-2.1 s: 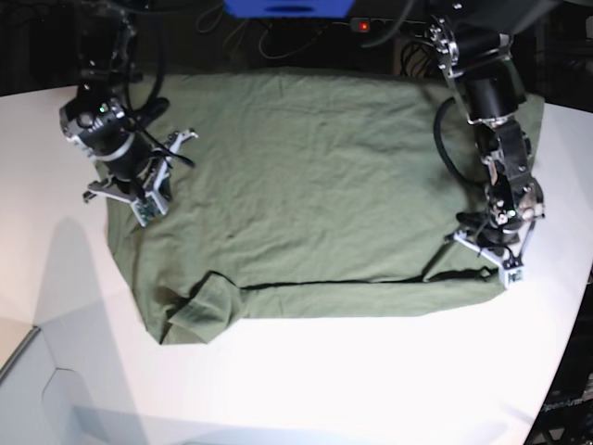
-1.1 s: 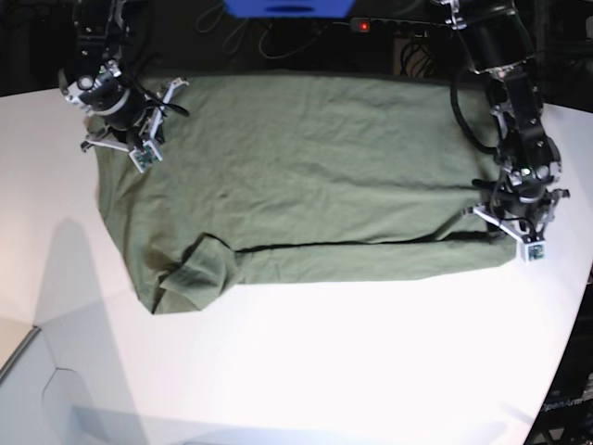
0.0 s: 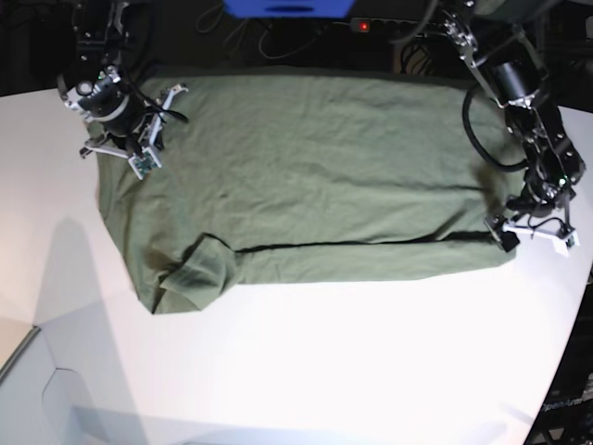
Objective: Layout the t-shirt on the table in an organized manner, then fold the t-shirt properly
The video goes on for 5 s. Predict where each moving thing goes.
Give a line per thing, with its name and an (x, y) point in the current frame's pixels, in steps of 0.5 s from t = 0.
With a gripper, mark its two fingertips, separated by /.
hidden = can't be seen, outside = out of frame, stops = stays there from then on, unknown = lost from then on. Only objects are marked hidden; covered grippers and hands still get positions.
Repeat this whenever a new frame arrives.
robot's left gripper: (537, 220)/(499, 248) (535, 225)/(497, 254) (527, 239)/(507, 254) (518, 238)/(499, 254) (517, 251)/(506, 260) (511, 257)/(510, 257) (508, 319)/(507, 320) (512, 327)/(509, 332) (511, 326)/(507, 330) (452, 237)/(452, 237) (458, 232)/(458, 232)
robot's right gripper: (160, 151)/(159, 151) (160, 150)/(159, 151) (160, 150)/(160, 151) (160, 150)/(160, 150) (160, 149)/(159, 149) (160, 151)/(159, 151) (160, 150)/(159, 151) (160, 149)/(159, 150) (158, 157)/(157, 157) (160, 227)/(155, 229) (207, 223)/(178, 238)

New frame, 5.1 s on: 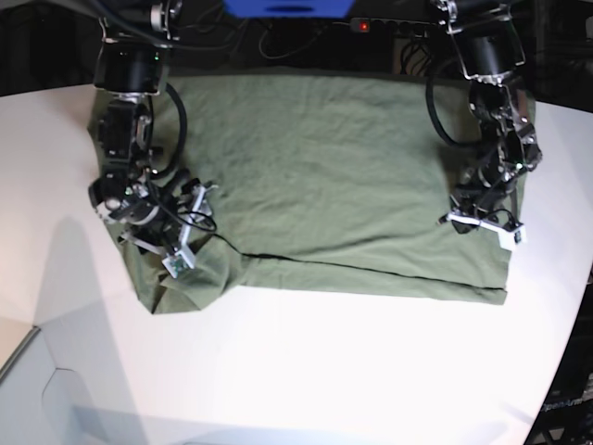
robot's left gripper: (457, 232)/(457, 232) (457, 232)/(457, 232) (457, 232)/(457, 232) (458, 227)/(458, 228) (458, 227)/(458, 227) (458, 228)/(458, 229) (458, 228)/(458, 228) (458, 229)/(457, 229) (458, 228)/(457, 228) (458, 228)/(458, 228) (500, 278)/(489, 284)
robot's right gripper: (208, 225)/(179, 241) (218, 240)/(189, 255) (226, 263)/(220, 266) (227, 325)/(225, 326) (218, 371)/(216, 372) (250, 293)/(228, 313) (230, 283)/(207, 297) (216, 281)/(212, 283) (193, 385)/(190, 387) (179, 390)/(157, 396) (196, 314)/(168, 322)

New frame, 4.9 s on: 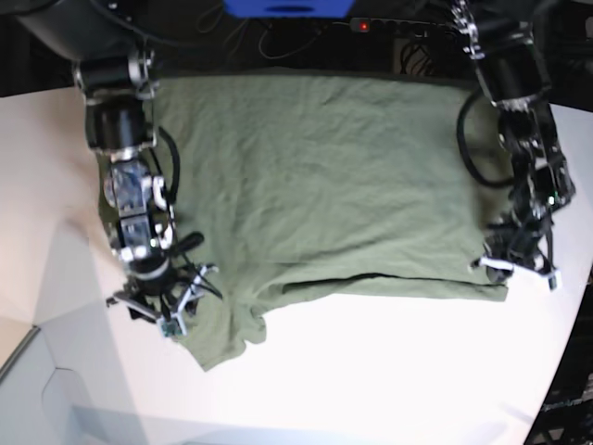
green t-shirt: (295, 189) (295, 189) (295, 189) (296, 191) (295, 192) (294, 194) (291, 200) (288, 213) (284, 222) (284, 224) (284, 230)
robot's left gripper: (493, 279)/(489, 281) (484, 295)/(467, 300) (444, 290)/(425, 290) (436, 304)/(418, 299) (487, 389)/(468, 387) (507, 321)/(488, 323) (474, 252)/(455, 254) (482, 283)/(465, 288) (481, 329)/(462, 333) (478, 253)/(459, 256) (480, 246)/(461, 249)
robot's right gripper: (189, 322)/(163, 330) (239, 245)/(211, 258) (249, 206)/(244, 208) (246, 198)/(242, 201) (243, 195)/(238, 198) (237, 215)/(233, 218) (221, 247)/(216, 250) (206, 292)/(202, 294) (159, 350)/(155, 351) (133, 266)/(129, 267) (146, 290)/(142, 291)

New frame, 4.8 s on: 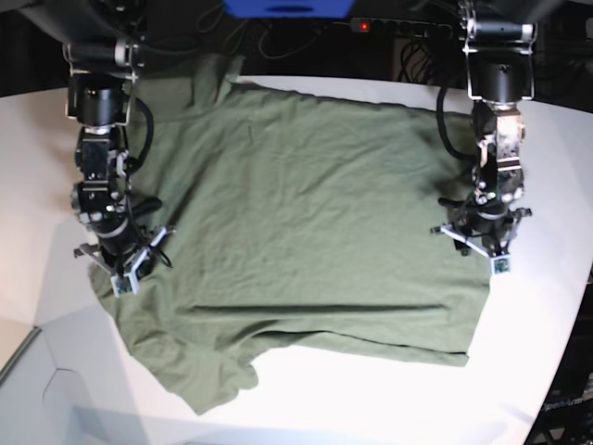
green t-shirt: (284, 226) (284, 236) stops
robot's left gripper: (479, 247)/(460, 251) (479, 255)/(460, 259) (532, 249)/(512, 257) (532, 158)/(492, 168) (524, 126)/(488, 139) (508, 141)/(469, 146) (500, 130)/(476, 132) (487, 136)/(485, 136) (487, 137)/(486, 137) (488, 137)/(486, 137) (499, 172)/(497, 172)
robot's right gripper: (144, 270)/(139, 271) (133, 304)/(128, 305) (98, 288)/(83, 291) (123, 180)/(92, 188) (126, 158)/(95, 165) (126, 154)/(96, 162) (126, 151)/(95, 159) (143, 123)/(113, 129) (146, 106)/(116, 111) (142, 108)/(139, 108) (118, 136)/(117, 136)

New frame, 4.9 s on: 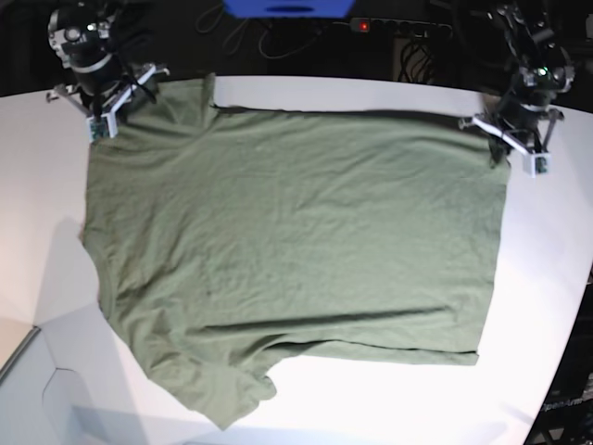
green t-shirt: (284, 235) (284, 255) (284, 275) (284, 283) stops
robot's left gripper: (495, 155)/(493, 156) (517, 201)/(515, 202) (513, 252)/(511, 253) (502, 252)/(500, 253) (496, 246)/(489, 248) (524, 243)/(500, 248) (517, 224)/(495, 229) (516, 220)/(495, 226) (512, 222)/(491, 228) (500, 226)/(498, 227) (500, 226)/(498, 227)
robot's right gripper: (123, 122)/(121, 123) (114, 182)/(112, 182) (129, 229)/(128, 230) (131, 260)/(130, 261) (145, 264)/(143, 264) (134, 248)/(105, 253) (139, 214)/(110, 218) (131, 213)/(103, 216) (130, 213)/(102, 216) (112, 207)/(84, 209) (120, 186)/(92, 188)

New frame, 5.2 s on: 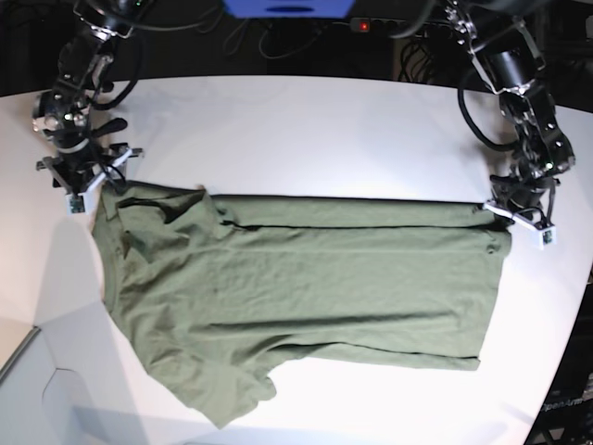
green t-shirt: (284, 284) (284, 284) (293, 259) (298, 273) (293, 252) (291, 227) (292, 214) stops
robot's left gripper: (500, 226)/(498, 226) (500, 225)/(499, 226) (522, 219)/(521, 219) (541, 279)/(540, 280) (528, 218)/(526, 218) (521, 158)/(519, 158) (522, 156)/(520, 156) (526, 144)/(507, 142) (576, 189)/(556, 192) (569, 231)/(546, 239) (554, 267)/(534, 278)
robot's right gripper: (120, 194)/(92, 196) (129, 192)/(107, 194) (95, 200)/(93, 201) (104, 266)/(101, 267) (95, 200)/(92, 200) (110, 128)/(108, 128) (118, 98)/(115, 99) (130, 93)/(103, 101) (96, 129)/(62, 134) (90, 162)/(55, 165) (90, 170)/(55, 173)

